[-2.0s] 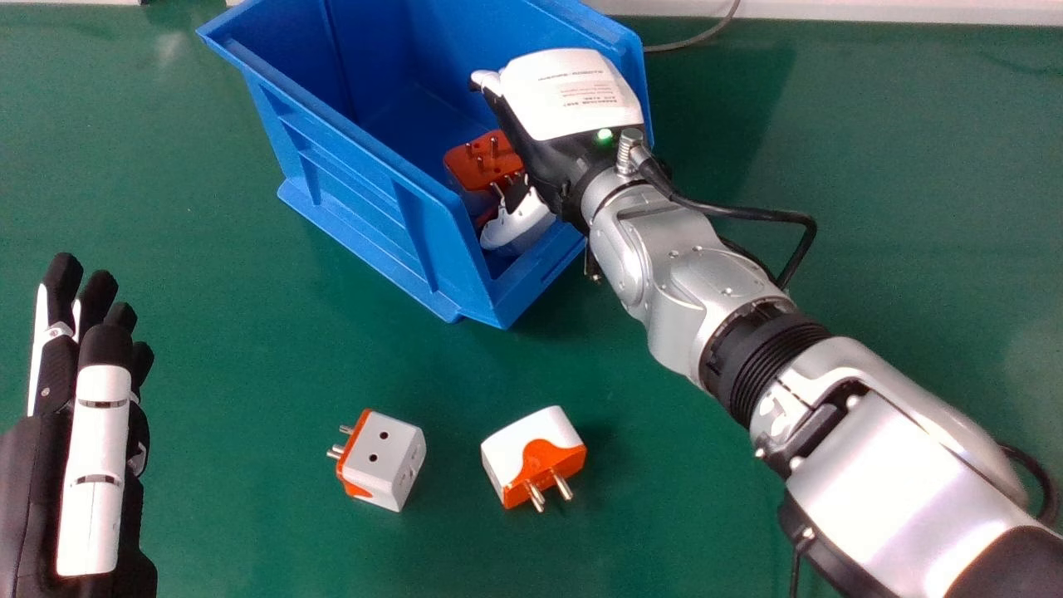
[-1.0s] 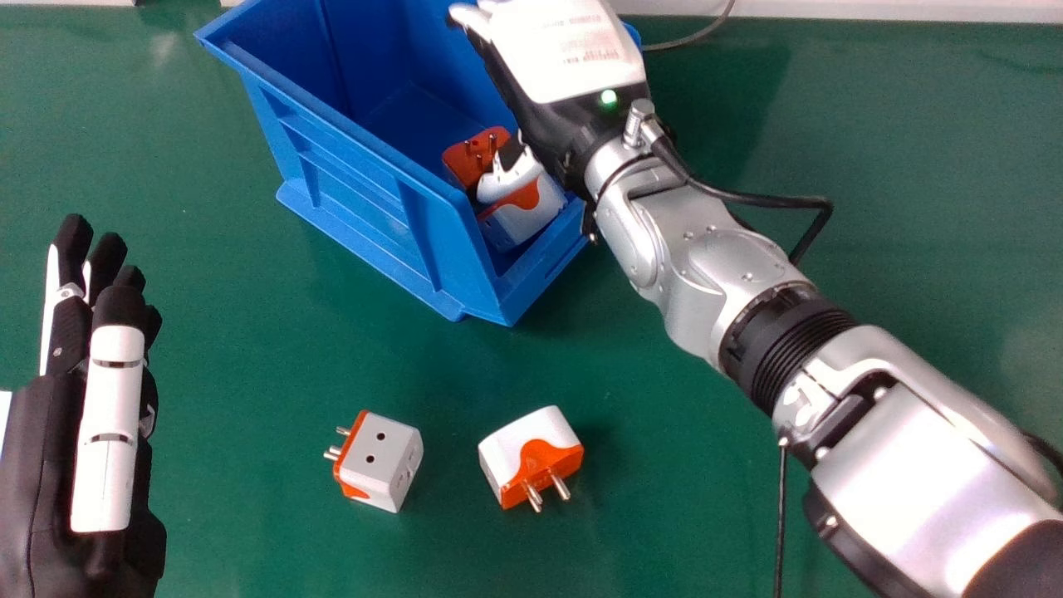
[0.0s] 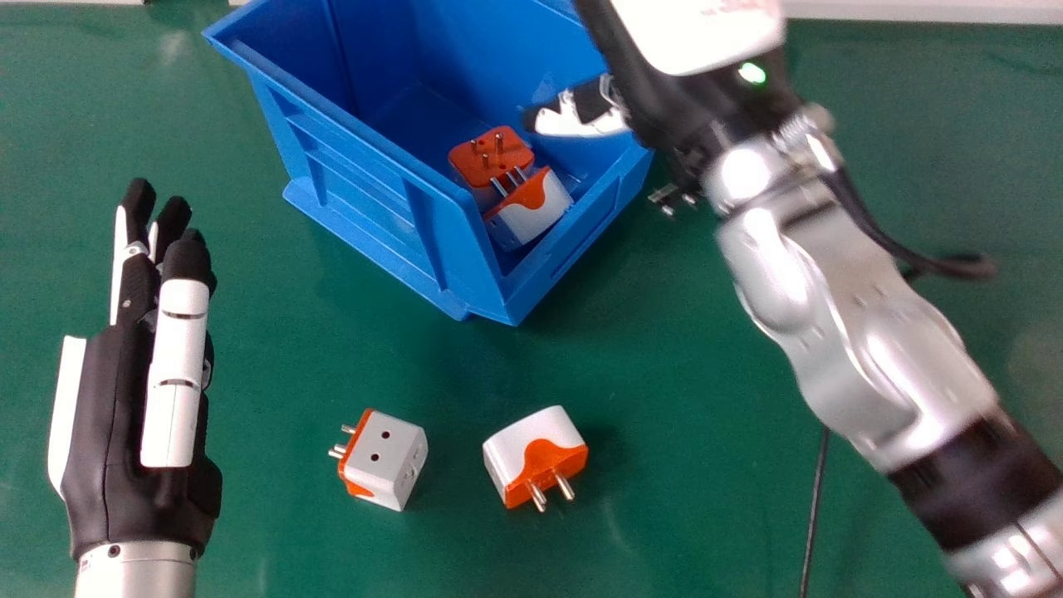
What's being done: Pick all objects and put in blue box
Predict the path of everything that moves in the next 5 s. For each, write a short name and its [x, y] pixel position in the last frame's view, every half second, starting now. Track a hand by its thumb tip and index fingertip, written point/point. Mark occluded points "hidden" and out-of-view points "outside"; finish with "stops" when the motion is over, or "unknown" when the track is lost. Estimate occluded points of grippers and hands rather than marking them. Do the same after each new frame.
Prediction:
left robot hand: [188, 244]/[141, 184] [193, 265]/[145, 201] [197, 285]/[147, 216] [193, 296]/[143, 227] [190, 307]/[139, 237] [184, 312]/[133, 243] [176, 314]/[126, 244] [177, 314]/[129, 244] [180, 309]/[131, 239] [178, 304]/[130, 230] [167, 295]/[119, 221]
right robot hand: [525, 120]/[528, 0] [568, 269]/[589, 95] [595, 403]/[635, 185] [557, 477]/[620, 257] [519, 550]/[604, 329] [513, 554]/[603, 336] [491, 537]/[567, 333] [469, 533]/[539, 347] [462, 543]/[520, 381] [459, 546]/[505, 404] [465, 532]/[503, 392]

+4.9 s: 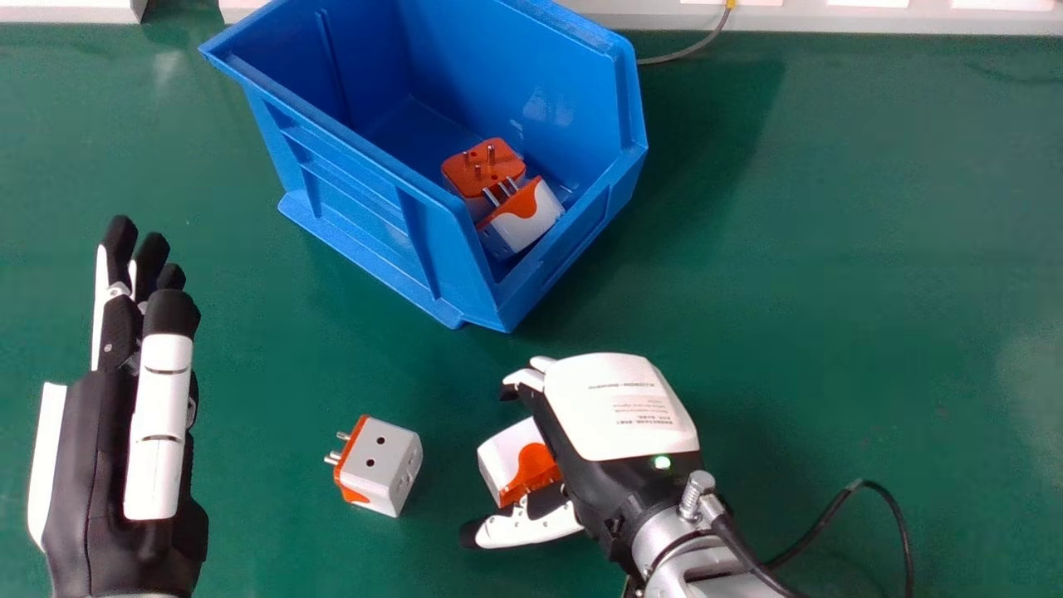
left robot hand: [171, 296]/[123, 221] [151, 294]/[105, 219] [148, 296]/[101, 219] [144, 289]/[100, 214] [144, 289]/[101, 214] [140, 284]/[95, 209] [140, 274]/[91, 201] [140, 266]/[90, 193] [135, 264]/[83, 188] stops
right robot hand: [463, 533]/[503, 394] [472, 527]/[503, 384] [498, 545]/[505, 387] [510, 553]/[507, 385] [527, 542]/[505, 387] [536, 533]/[502, 390] [538, 535]/[500, 394] [535, 537]/[500, 422] [538, 540]/[500, 424] [541, 527]/[503, 427] [549, 541]/[506, 441]

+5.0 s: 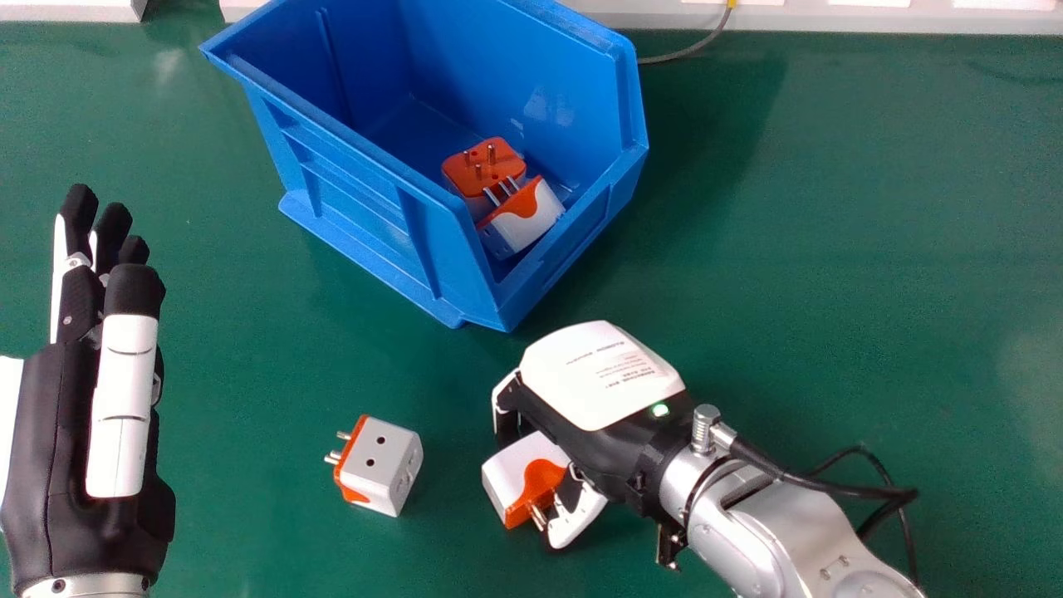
white and orange plug adapter: [531, 477] [537, 477] [548, 465] [554, 445] [591, 394] [628, 324] [611, 224] [561, 144] [495, 118] [477, 137] [489, 135]
left robot hand: [133, 271]/[81, 189] [136, 267]/[84, 186] [140, 262]/[89, 181] [140, 259]/[91, 180] [142, 258]/[94, 179] [144, 256]/[95, 178] [148, 255]/[97, 179] [152, 253]/[101, 178] [161, 253]/[109, 178] [166, 250]/[114, 173] [168, 255]/[118, 175]
right robot hand: [550, 542]/[507, 442] [555, 543]/[512, 442] [565, 530]/[525, 427] [566, 518]/[531, 409] [589, 469]/[566, 357] [617, 400]/[606, 286] [600, 305]/[585, 186] [549, 225]/[537, 106] [489, 193]/[471, 80] [480, 203]/[454, 102] [493, 200]/[469, 98]

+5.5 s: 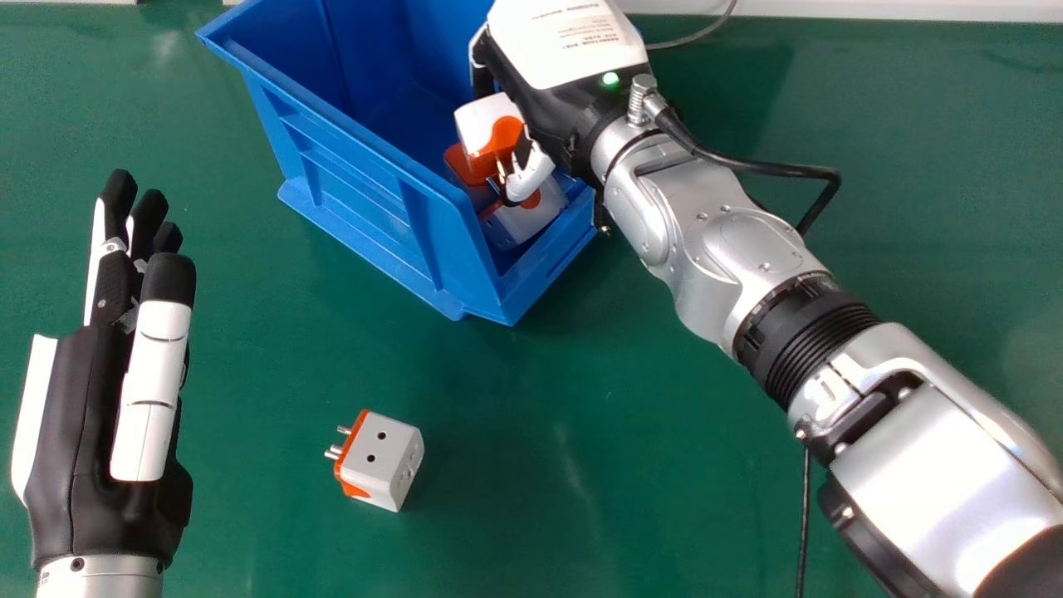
white and orange plug adapter: [500, 133] [507, 138] [514, 144] [521, 148] [527, 146] [541, 152] [550, 156] stops
white and orange plug adapter: [483, 168] [483, 168] [483, 168] [483, 167] [481, 162] [482, 151] stops
left robot hand: [169, 259]/[121, 176] [171, 263]/[122, 179] [172, 266]/[124, 182] [173, 269]/[125, 184] [174, 266]/[127, 184] [173, 267]/[126, 184] [176, 265]/[127, 184] [184, 261]/[132, 181] [193, 256]/[138, 179] [184, 262]/[131, 185] [175, 268]/[124, 191]
right robot hand: [505, 196]/[483, 95] [514, 200]/[491, 101] [524, 203]/[499, 108] [531, 205]/[505, 112] [530, 203]/[505, 110] [525, 215]/[494, 72] [520, 217]/[479, 36] [518, 199]/[464, 18] [515, 181]/[448, 0] [559, 214]/[515, 0] [604, 246]/[581, 0]

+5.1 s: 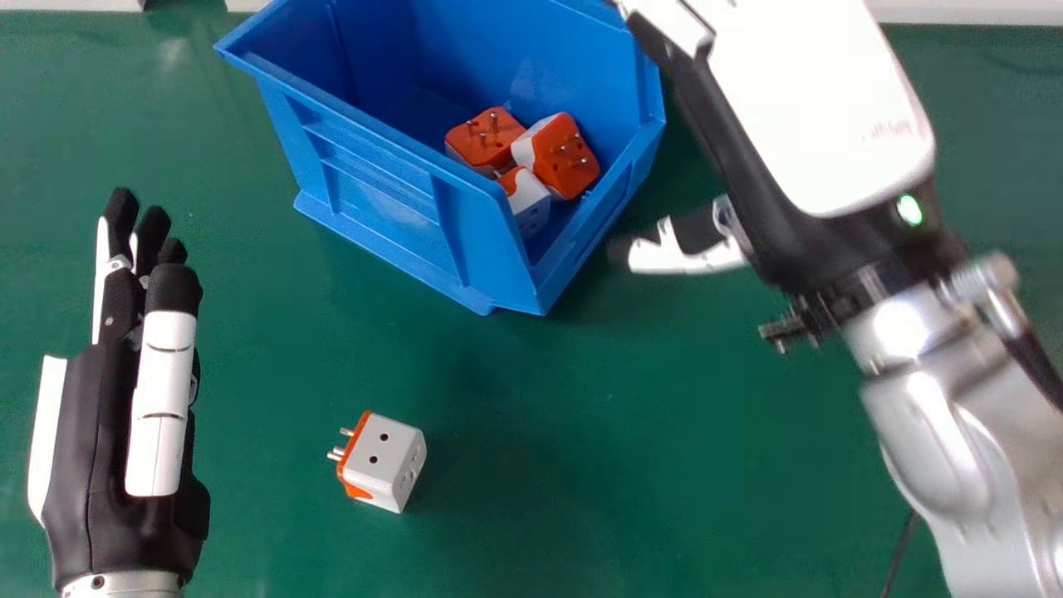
left robot hand: [173, 269]/[123, 193] [178, 294]/[129, 221] [179, 309]/[133, 238] [176, 305]/[130, 234] [173, 309]/[128, 236] [168, 316]/[125, 243] [164, 316]/[121, 241] [164, 312]/[122, 237] [164, 305]/[122, 227] [160, 304]/[119, 227] [156, 313]/[117, 236]
right robot hand: [613, 252]/[595, 0] [610, 404]/[596, 160] [600, 492]/[593, 297] [549, 495]/[559, 350] [472, 500]/[500, 400] [399, 596]/[407, 512] [347, 596]/[352, 420] [324, 573]/[351, 346] [308, 562]/[337, 345] [301, 557]/[333, 357] [315, 524]/[352, 336]

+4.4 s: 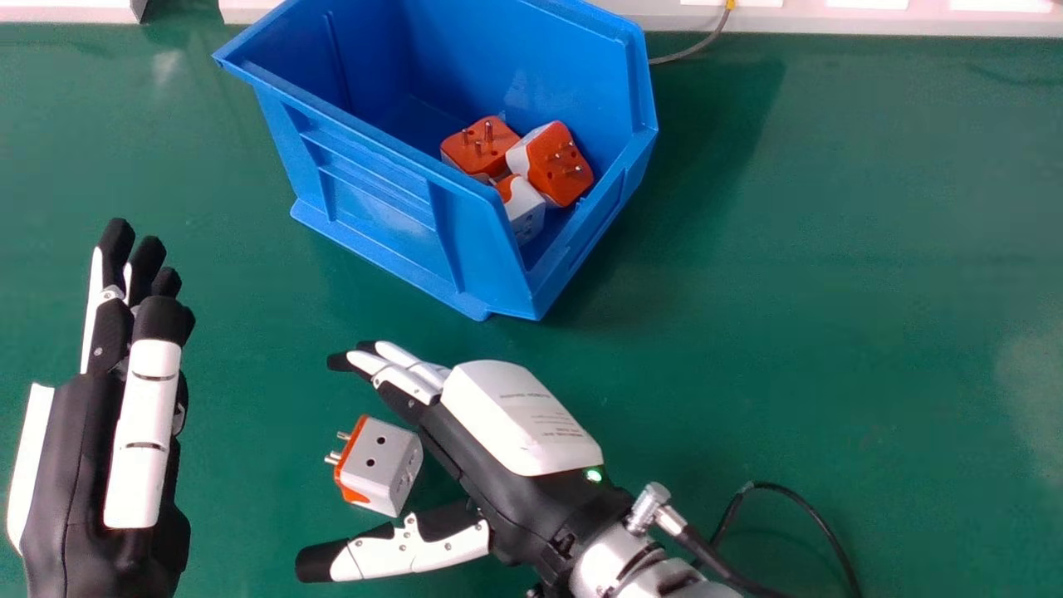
right robot hand: [299, 565]/[329, 362] [311, 528]/[347, 339] [330, 507]/[374, 324] [330, 505]/[369, 329] [332, 530]/[355, 347] [327, 529]/[347, 355] [322, 528]/[338, 364] [317, 527]/[329, 372] [306, 578]/[311, 410] [301, 573]/[311, 407] [306, 563]/[309, 404]

